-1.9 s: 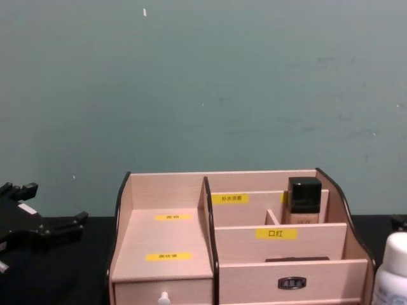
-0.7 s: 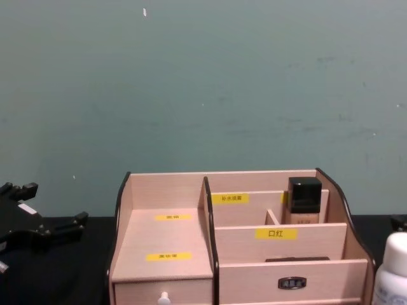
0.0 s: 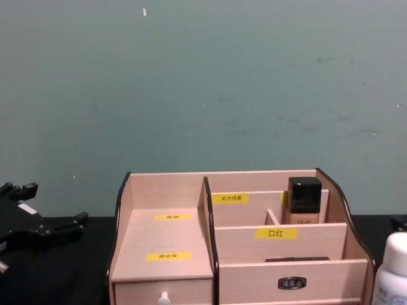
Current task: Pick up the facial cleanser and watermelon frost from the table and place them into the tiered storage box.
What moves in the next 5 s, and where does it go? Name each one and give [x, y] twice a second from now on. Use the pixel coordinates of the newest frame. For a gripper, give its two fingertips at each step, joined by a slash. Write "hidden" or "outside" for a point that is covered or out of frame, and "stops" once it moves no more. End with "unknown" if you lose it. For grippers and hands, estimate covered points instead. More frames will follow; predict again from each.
right gripper: [394, 224]/[406, 198] outside outside outside outside [396, 300]/[406, 267] [378, 294]/[406, 262] [362, 294]/[402, 262] [360, 294]/[401, 263] [364, 291]/[394, 268] [368, 286]/[390, 271]

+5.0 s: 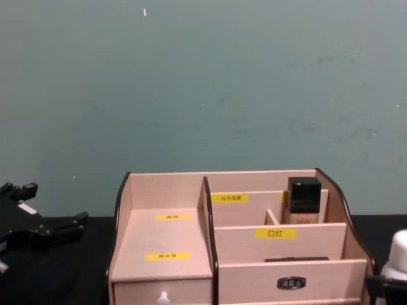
white spray bottle: [397, 294] [384, 243] [328, 156] [280, 151] [264, 155] [260, 165] [255, 183] [253, 197] [245, 207] [250, 208] [252, 208]
right gripper: [368, 286]/[390, 271] [350, 217]/[375, 207] [296, 131]/[320, 125] [251, 130]/[271, 123] [237, 136]/[256, 129] [234, 146]/[252, 139] [231, 164]/[249, 156] [229, 179]/[247, 170] [224, 190]/[259, 173] [243, 187]/[284, 165] [254, 186]/[300, 161]

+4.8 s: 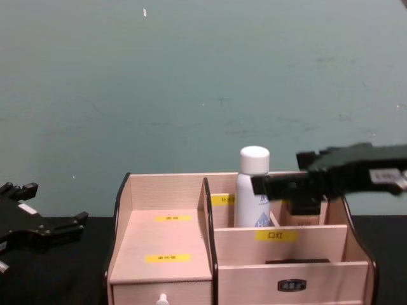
right gripper: [254, 186]/[300, 161] outside outside outside outside outside outside outside outside outside [255, 297]/[295, 292]

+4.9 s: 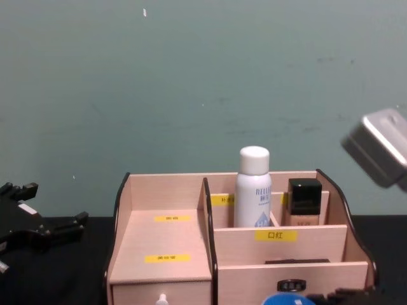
clear jar with blue lid: [287, 304] [228, 268] [179, 238] [175, 235] [170, 232] [167, 231] stops
right gripper: [267, 304]/[308, 302] [205, 267]/[246, 250] [154, 235]/[195, 207] [150, 232]/[190, 206] [147, 229]/[184, 205] [145, 218]/[185, 194] [145, 197]/[196, 169] [197, 154]/[255, 123] [281, 146]/[335, 117] [361, 170]/[406, 146] [373, 201]/[406, 178]

